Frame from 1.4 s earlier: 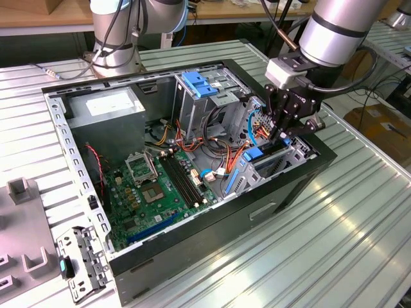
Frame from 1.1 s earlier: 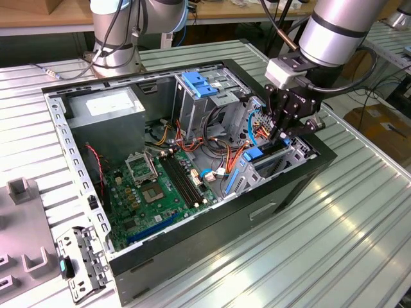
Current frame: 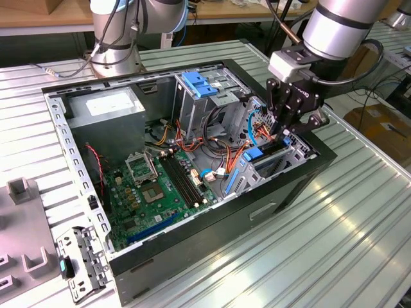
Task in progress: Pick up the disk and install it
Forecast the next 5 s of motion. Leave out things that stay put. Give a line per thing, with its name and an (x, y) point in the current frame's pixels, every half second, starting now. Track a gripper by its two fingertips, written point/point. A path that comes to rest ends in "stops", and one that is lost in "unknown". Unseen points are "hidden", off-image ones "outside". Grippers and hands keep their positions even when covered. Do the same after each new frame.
gripper: (275, 133)/(280, 138) (276, 133)/(279, 136) (278, 134)/(278, 134) (278, 134)/(278, 134) (278, 133)/(278, 134) (278, 134)/(278, 134) (274, 135)/(275, 135) (271, 136)/(271, 137) (274, 131)/(274, 131) (279, 123)/(279, 123) (275, 111)/(275, 111)

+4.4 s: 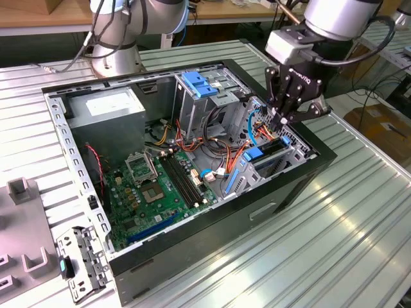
gripper: (277, 125)/(278, 126) (278, 114)/(278, 114) (267, 103)/(267, 103) (266, 101)/(266, 101) (263, 101)/(263, 101) (262, 103)/(265, 105) (261, 105)/(266, 108) (261, 108)/(266, 111) (262, 111)/(266, 114) (263, 116)/(266, 117) (263, 116)/(267, 119)

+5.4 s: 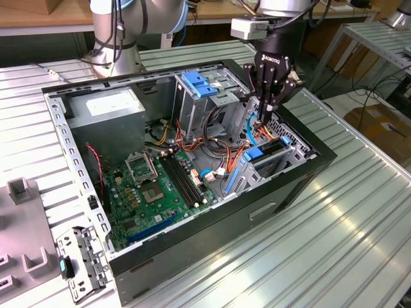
gripper: (264, 118)/(266, 119) (259, 121)/(261, 122) (256, 123)/(259, 124) (256, 123)/(259, 124) (257, 123)/(259, 124) (261, 128)/(263, 129) (263, 131)/(266, 133) (267, 132)/(269, 134) (267, 132)/(270, 133) (265, 130)/(267, 132) (269, 138)/(271, 140)

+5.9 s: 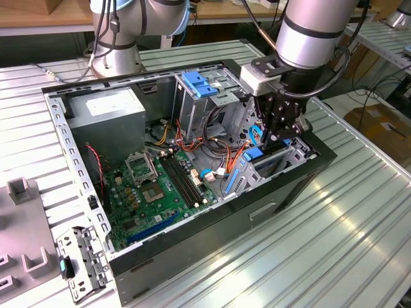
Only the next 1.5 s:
gripper: (267, 139)/(269, 141) (266, 137)/(270, 142) (269, 130)/(274, 135) (271, 132)/(272, 133)

